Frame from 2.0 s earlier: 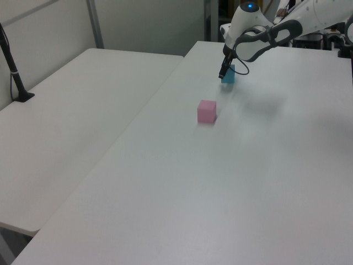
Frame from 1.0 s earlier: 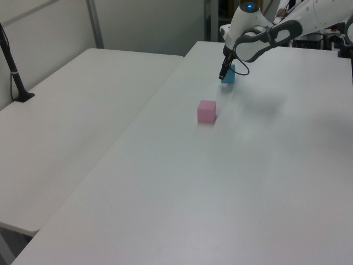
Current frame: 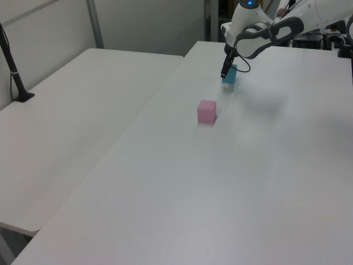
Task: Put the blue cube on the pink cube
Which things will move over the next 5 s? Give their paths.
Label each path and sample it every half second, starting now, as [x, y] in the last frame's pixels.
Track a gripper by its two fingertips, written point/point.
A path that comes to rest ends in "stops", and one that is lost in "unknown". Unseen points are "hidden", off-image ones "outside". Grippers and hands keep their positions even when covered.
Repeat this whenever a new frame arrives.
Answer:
blue cube: [229, 73] [229, 74] [231, 75] [227, 71] [220, 79] [217, 82] [217, 82] [217, 82] [214, 72] [206, 68] [201, 87]
gripper: [229, 64]/[223, 77] [227, 67]/[224, 75] [227, 68]/[224, 75] [223, 61]/[221, 66] [222, 63]/[219, 69] [226, 58]/[221, 72] [230, 73]/[223, 84] [225, 77]/[218, 88] [221, 78]/[216, 85] [213, 59]/[208, 66] [205, 89]/[201, 97]

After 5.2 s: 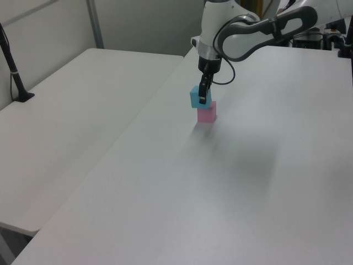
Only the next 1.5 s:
gripper: [206, 95]/[203, 103] [208, 94]/[205, 102] [212, 94]/[209, 104] [217, 84]/[212, 97]

